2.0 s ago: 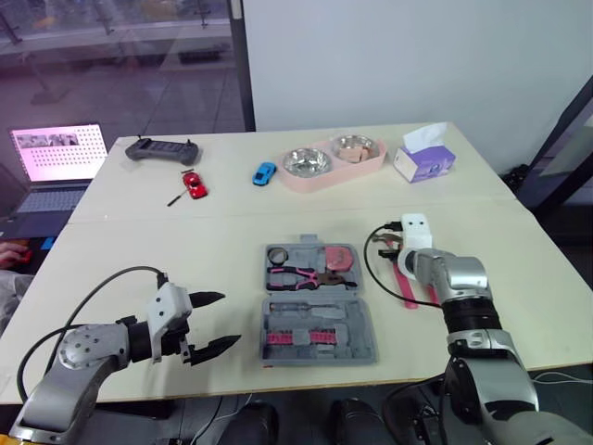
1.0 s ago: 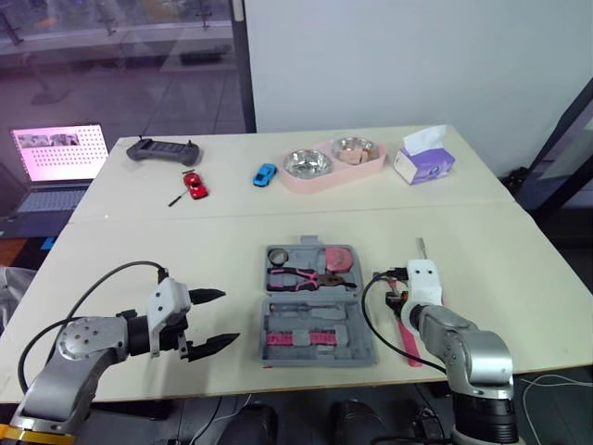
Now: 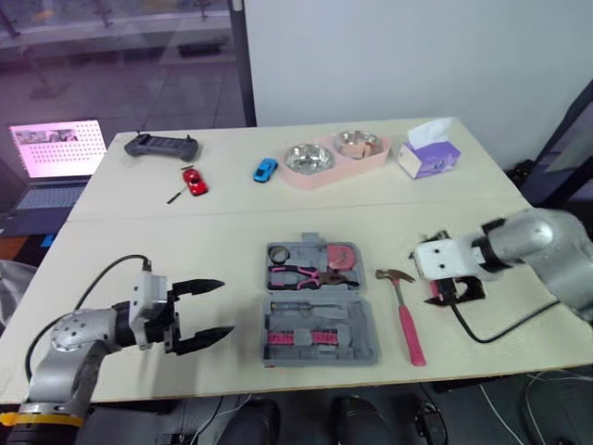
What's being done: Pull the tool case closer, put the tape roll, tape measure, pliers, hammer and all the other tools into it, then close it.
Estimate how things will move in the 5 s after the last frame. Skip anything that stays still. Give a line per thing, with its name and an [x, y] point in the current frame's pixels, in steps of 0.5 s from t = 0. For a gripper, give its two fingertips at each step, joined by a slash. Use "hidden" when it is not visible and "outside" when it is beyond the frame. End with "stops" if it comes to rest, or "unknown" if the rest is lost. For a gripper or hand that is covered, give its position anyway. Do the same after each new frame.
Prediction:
pink-handled hammer: [403, 314] [403, 314] [398, 314] [396, 302] [393, 283] [393, 284] [396, 296] [393, 299] [391, 301] [400, 286] [409, 270]
left gripper: [224, 284]/[233, 327] [231, 296]/[235, 343] [233, 296]/[238, 344] [239, 294]/[244, 342] [245, 294]/[248, 341] [246, 295]/[249, 342] [244, 295]/[248, 341] [244, 293]/[247, 339] stops
right gripper: [424, 301]/[410, 256] [412, 293]/[392, 283] [401, 294]/[393, 293] [400, 287]/[395, 285] [400, 288]/[396, 285] [397, 302]/[398, 298] [395, 311]/[401, 307] [390, 313]/[404, 309] [385, 315]/[406, 311] [397, 298]/[412, 295] [408, 282]/[417, 278]

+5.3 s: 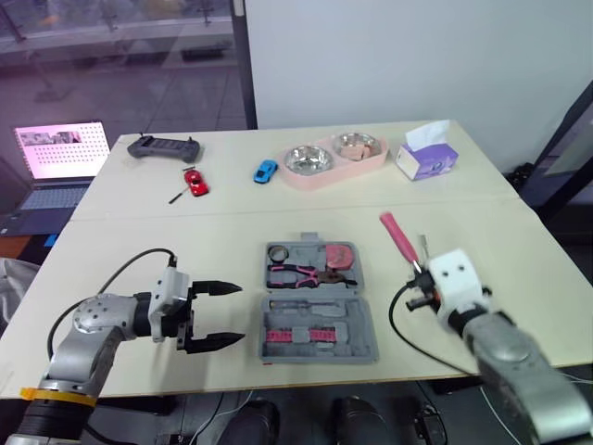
pink-handled hammer: [414, 261] [354, 292] [316, 313] [313, 316] [310, 316] [308, 318] [307, 320] [307, 320] [308, 320] [308, 319] [304, 312]
left gripper: [243, 288]/[246, 335] [239, 294]/[239, 341] [237, 299]/[236, 347] [239, 301]/[237, 349] [239, 299]/[238, 347] [239, 297]/[239, 345] stops
right gripper: [415, 272]/[421, 269] [364, 298]/[366, 294] [332, 316]/[332, 311] [328, 319]/[328, 313] [324, 319]/[324, 314] [321, 322]/[322, 317] [318, 326]/[319, 320] [319, 326]/[321, 321] [322, 326]/[323, 321] [324, 325]/[325, 319] [321, 318]/[322, 312]

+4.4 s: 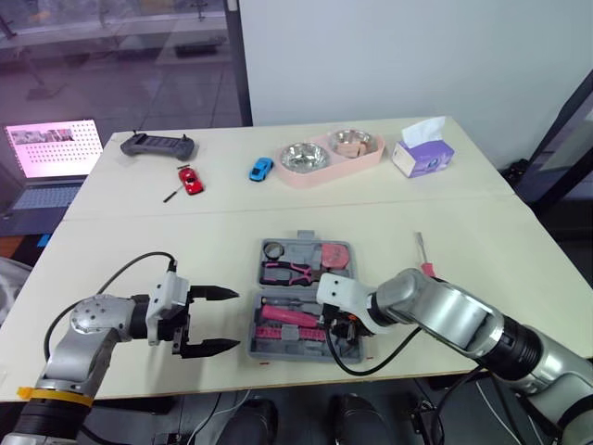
right gripper: [324, 326]/[325, 321] [321, 319]/[322, 314] [322, 319]/[322, 313] [323, 319]/[323, 314] [324, 320]/[324, 314] [319, 320]/[319, 314] [313, 321]/[313, 315] [305, 321]/[306, 315] [298, 321]/[298, 316] [298, 321]/[299, 317] [303, 323]/[305, 319]

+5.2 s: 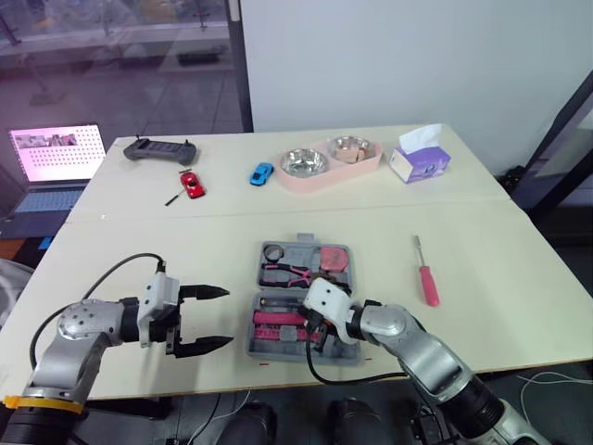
pink-handled screwdriver: [430, 275] [430, 275] [430, 275] [430, 275] [430, 275] [430, 275] [429, 276] [405, 297] [387, 315] stops
left gripper: [230, 293]/[233, 338] [211, 291]/[217, 334] [193, 289]/[201, 330] [136, 302]/[150, 338] [181, 303]/[192, 345] [248, 300]/[255, 351] [251, 301]/[259, 352] [249, 304]/[256, 352] [247, 301]/[254, 349] stops
right gripper: [305, 324]/[308, 320] [341, 305]/[345, 301] [378, 286]/[382, 283] [465, 345]/[494, 318] [449, 316]/[468, 296] [421, 276]/[429, 267] [422, 277]/[431, 273] [400, 296]/[407, 294] [381, 314]/[392, 311] [381, 314]/[388, 311] [385, 310]/[380, 309]

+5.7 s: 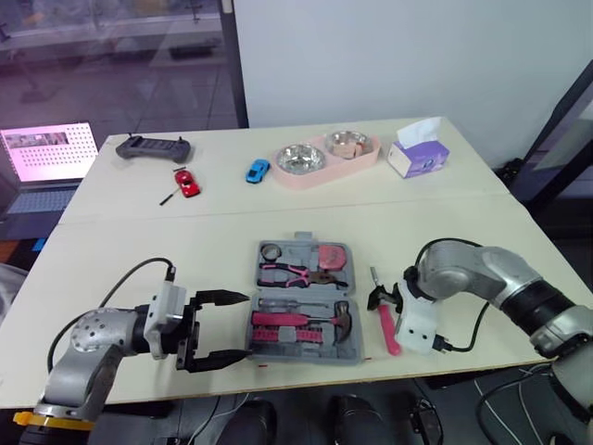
pink-handled screwdriver: [385, 314] [393, 313] [385, 290] [395, 302] [396, 304] [396, 304] [396, 304] [397, 301] [395, 287] [362, 284] [314, 319]
left gripper: [250, 298]/[253, 351] [250, 298]/[254, 351] [255, 298]/[258, 350] [255, 295]/[258, 347] [252, 295]/[255, 347] [252, 292]/[255, 343] [253, 287]/[254, 338] [252, 289]/[253, 340] [248, 288]/[249, 338] [234, 286]/[237, 335] [222, 298]/[223, 347]
right gripper: [392, 304]/[370, 307] [397, 306]/[387, 307] [383, 294]/[379, 290] [389, 296]/[391, 291] [384, 292]/[397, 289] [368, 290]/[404, 288] [378, 300]/[403, 296] [392, 296]/[398, 294] [390, 283]/[396, 281] [358, 287]/[362, 282] [312, 322]/[314, 317]

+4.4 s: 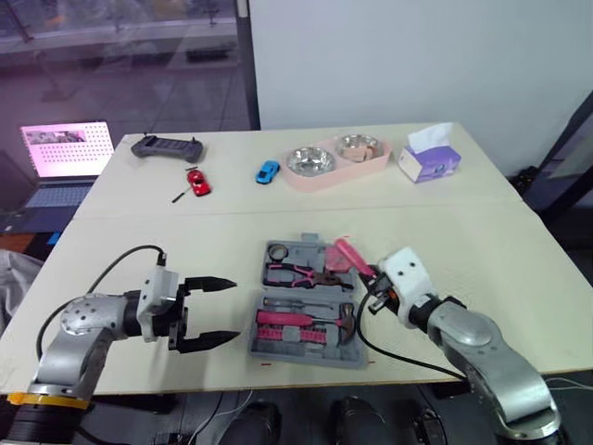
pink-handled screwdriver: [373, 277] [315, 313] [310, 343] [308, 350] [304, 350] stops
left gripper: [237, 285]/[240, 333] [223, 294]/[225, 342] [218, 312]/[216, 364] [221, 313]/[220, 366] [221, 311]/[220, 363] [221, 310]/[221, 362] [222, 307]/[221, 359] [222, 306]/[221, 358] [224, 298]/[225, 346] [226, 290]/[230, 335] [239, 290]/[241, 309]
right gripper: [369, 280]/[374, 275] [313, 316]/[315, 311] [309, 346]/[310, 340] [305, 353]/[306, 348] [300, 353]/[301, 348] [293, 362]/[297, 341] [293, 355]/[297, 343] [302, 353]/[304, 349] [308, 326]/[310, 322] [314, 299]/[317, 295] [357, 298]/[360, 294]

